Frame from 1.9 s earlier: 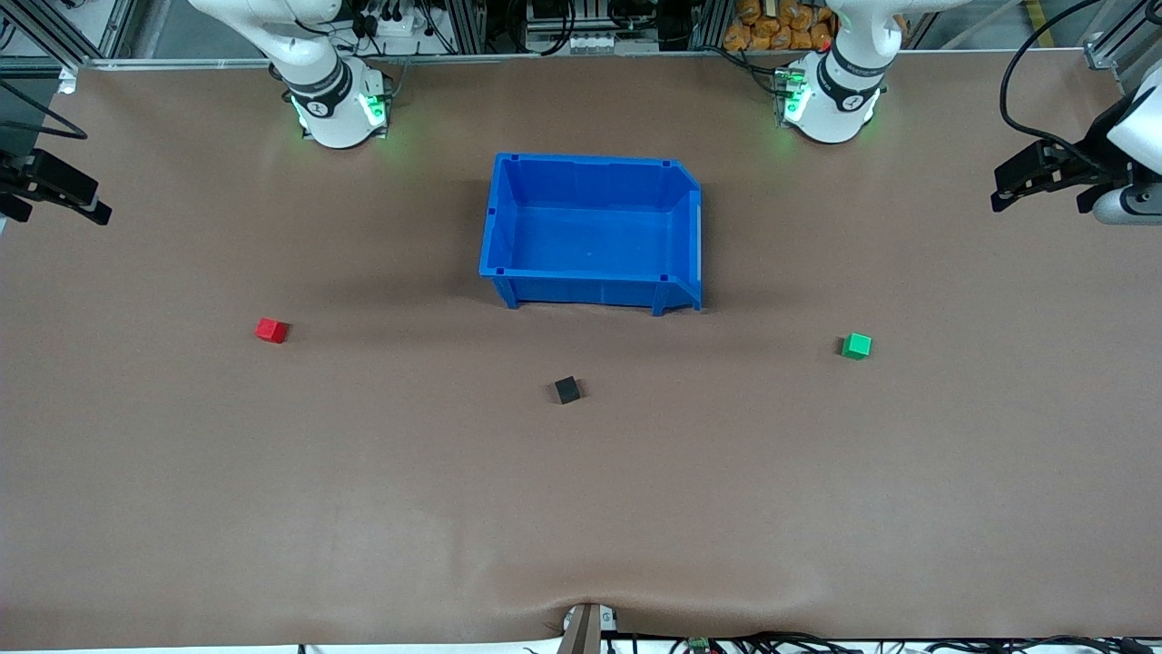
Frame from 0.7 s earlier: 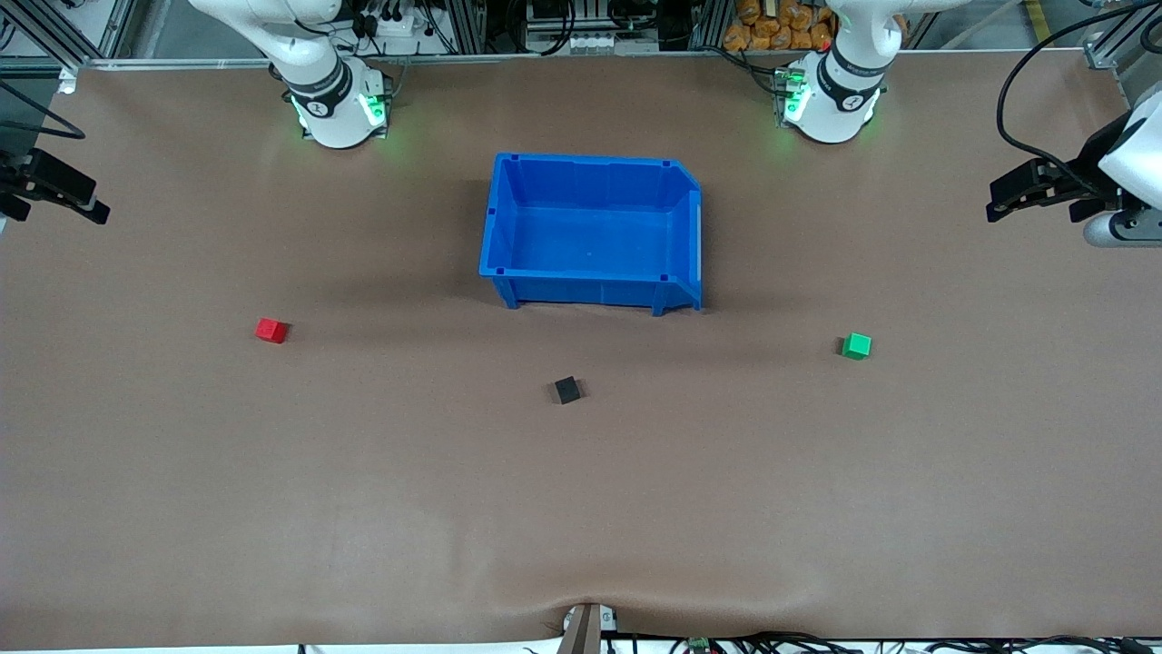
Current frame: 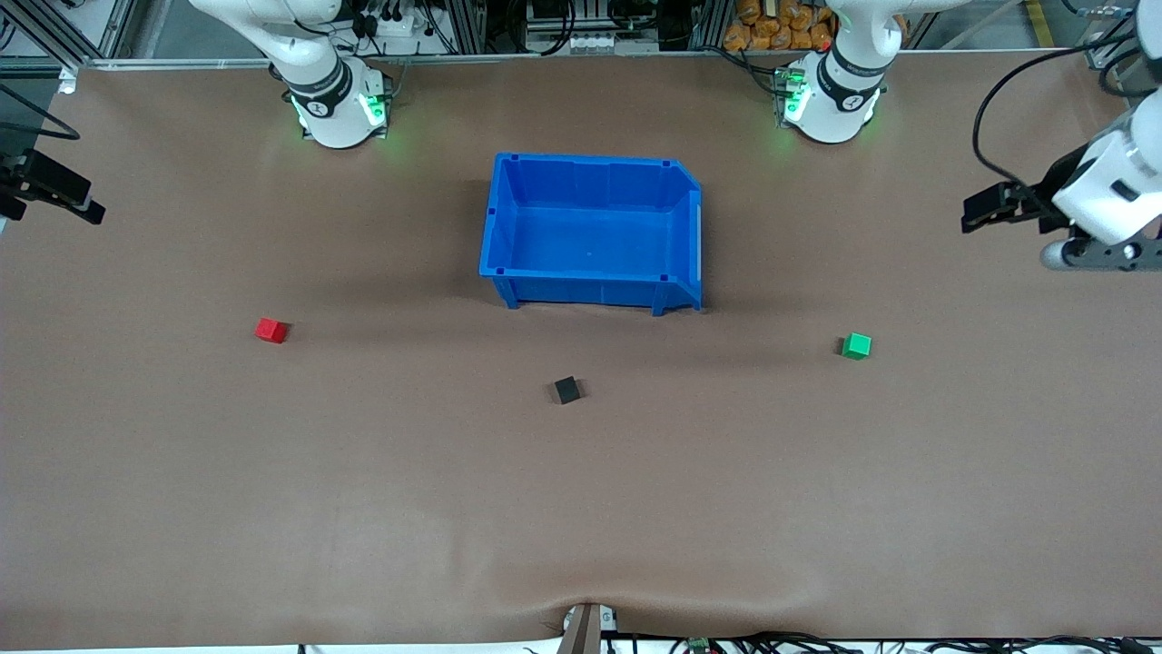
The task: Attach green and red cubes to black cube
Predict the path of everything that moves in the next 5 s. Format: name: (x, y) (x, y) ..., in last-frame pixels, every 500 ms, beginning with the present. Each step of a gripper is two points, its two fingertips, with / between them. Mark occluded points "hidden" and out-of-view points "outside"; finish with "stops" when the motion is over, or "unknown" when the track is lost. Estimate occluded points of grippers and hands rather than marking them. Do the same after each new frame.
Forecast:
red cube: (271, 331) (271, 331) (271, 331) (271, 331) (271, 331) (272, 334) (278, 344) (283, 354) (364, 376) (459, 401) (520, 406)
robot's left gripper: (969, 231)/(1041, 230) (923, 283)/(987, 283) (891, 318)/(948, 320) (864, 346)/(918, 350) (852, 346)/(902, 356) (846, 348)/(894, 359) (841, 347)/(884, 358) (841, 352)/(877, 361) (844, 354)/(869, 360) (852, 363)/(872, 367) (828, 397)/(844, 388)
robot's right gripper: (25, 213)/(99, 217) (20, 212)/(93, 217) (14, 214)/(86, 220) (46, 251)/(113, 259) (125, 364)/(182, 371) (207, 358)/(250, 367) (250, 337)/(272, 341) (246, 341)/(263, 345) (354, 378)/(366, 392) (447, 405)/(452, 424) (516, 403)/(520, 422)

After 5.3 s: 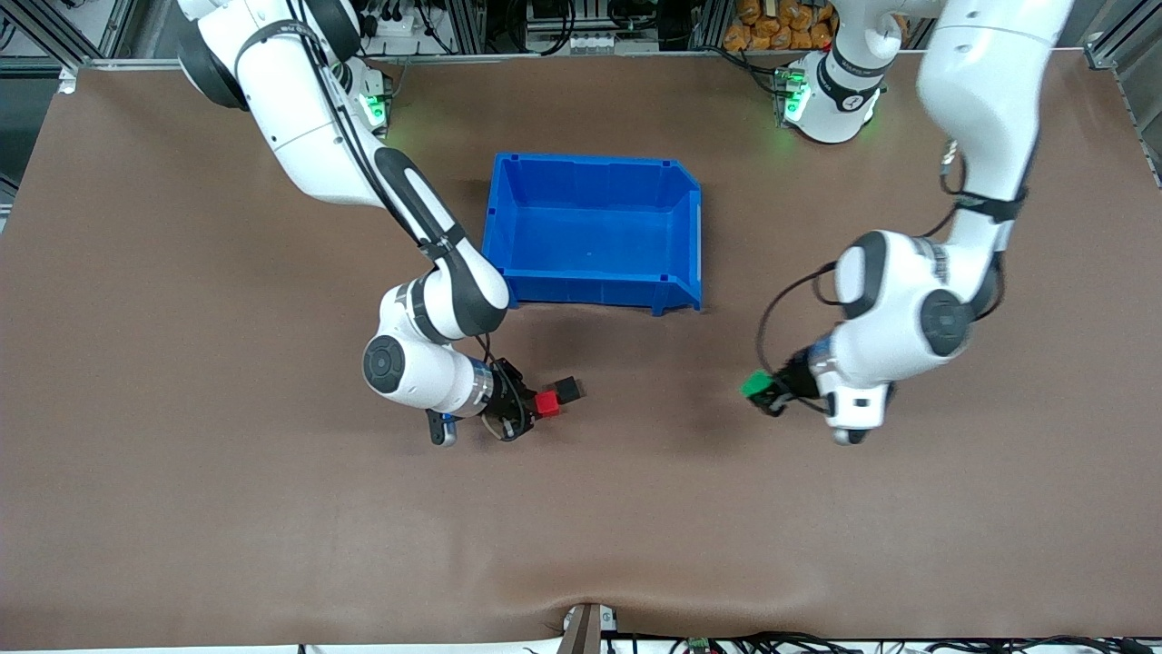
black cube: (566, 389) (566, 400) (567, 410) stops
green cube: (757, 385) (697, 391) (645, 396) (631, 399) (625, 404) (604, 413) (596, 414) stops
robot's left gripper: (759, 401)/(772, 387) (685, 408)/(689, 388) (651, 408)/(652, 388) (637, 408)/(636, 388) (633, 414)/(632, 394) (609, 423)/(606, 403) (602, 423)/(599, 403) (601, 424)/(599, 404) (600, 423)/(598, 404) (599, 426)/(596, 388) (612, 429)/(613, 381)
robot's right gripper: (532, 397)/(537, 416) (536, 393)/(540, 411) (533, 405)/(534, 424) (551, 393)/(553, 431) (508, 388)/(515, 439) (394, 407)/(417, 457) (198, 348)/(250, 385) (11, 248)/(86, 264) (62, 205)/(129, 216) (1, 183)/(78, 197) outside/(55, 202)

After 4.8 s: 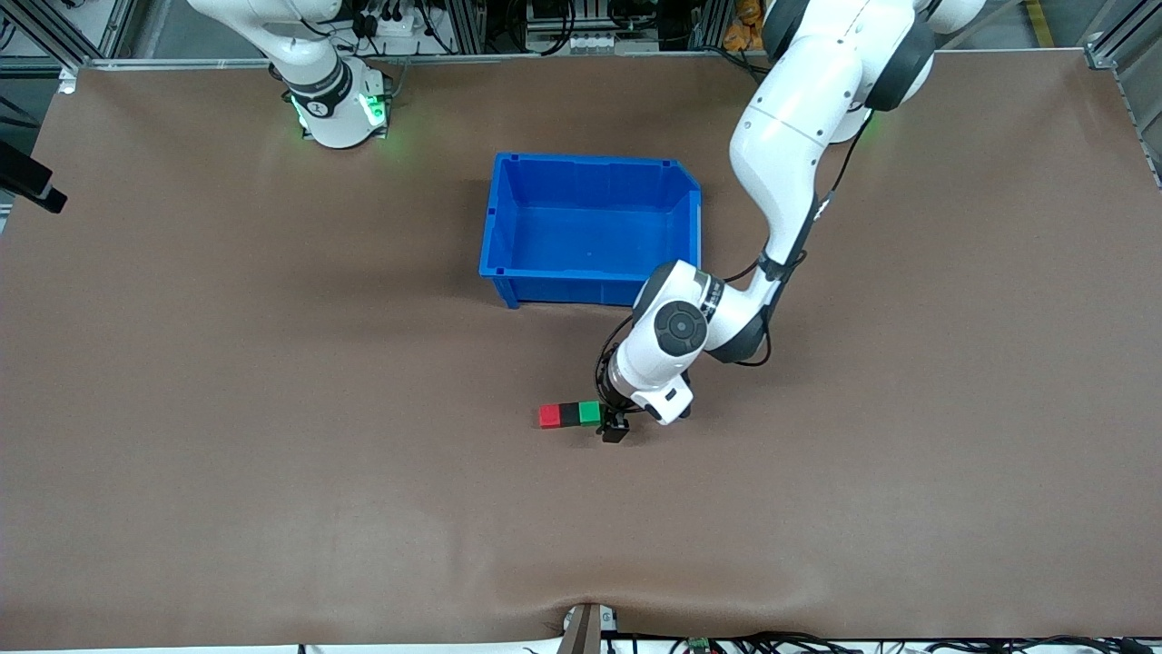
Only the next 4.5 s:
robot's left gripper: (603, 428)/(602, 381) (643, 423)/(660, 373) (710, 374)/(757, 335) (872, 329)/(939, 301) (953, 296)/(1028, 278) (978, 276)/(1051, 260) (1006, 225)/(1081, 214) (1002, 225)/(1077, 214) (1006, 213)/(1081, 202) (1000, 194)/(1077, 183)
robot's right gripper: outside/(59, 205) outside/(55, 199) outside/(51, 184) outside/(62, 187) outside/(64, 189) outside/(65, 190) outside/(66, 191) outside/(69, 194) (8, 212)/(86, 215) (6, 212)/(85, 216)

